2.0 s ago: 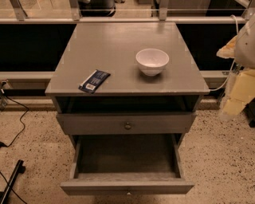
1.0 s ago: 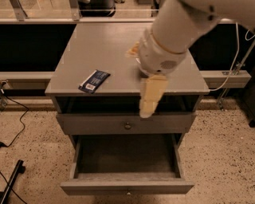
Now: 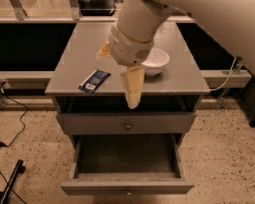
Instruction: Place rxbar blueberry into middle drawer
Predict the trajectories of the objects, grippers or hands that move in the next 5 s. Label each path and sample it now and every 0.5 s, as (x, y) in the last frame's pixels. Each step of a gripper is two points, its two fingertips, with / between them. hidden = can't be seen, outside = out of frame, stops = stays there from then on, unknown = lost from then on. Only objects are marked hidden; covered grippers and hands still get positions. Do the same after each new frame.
robot gripper: (97, 57)/(132, 107) (73, 68)/(121, 99) (61, 77)/(114, 93) (61, 75)/(113, 83) (64, 71)/(114, 76) (76, 72)/(111, 77) (85, 74)/(110, 78) (88, 75)/(109, 80) (89, 76)/(106, 80) stops

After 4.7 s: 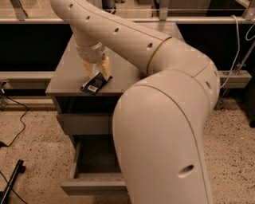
dark blue snack bar: (96, 83) (96, 83) (102, 86) (111, 91) (127, 107) (147, 118) (154, 128) (155, 144) (155, 155) (153, 159) (146, 165)
robot gripper: (90, 76)/(107, 80) (91, 75)/(107, 80) (99, 77)/(114, 85) (112, 80)/(126, 92) (131, 95)/(142, 111) (150, 107)/(160, 123) (158, 119)/(165, 135) (160, 136)/(164, 152) (161, 148)/(164, 164) (159, 152)/(161, 168) (151, 159)/(152, 174)

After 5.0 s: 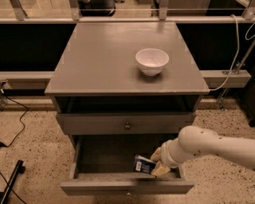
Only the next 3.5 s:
dark blue snack bar: (146, 165) (144, 169) (143, 173) (151, 155) (151, 151) (148, 154) (153, 163) (158, 172)
robot gripper: (151, 159)/(152, 174) (151, 163)/(151, 178) (150, 166)/(149, 182) (153, 149)/(152, 158) (152, 145)/(151, 151) (148, 148)/(148, 153) (151, 142)/(148, 164) (155, 136)/(149, 175)

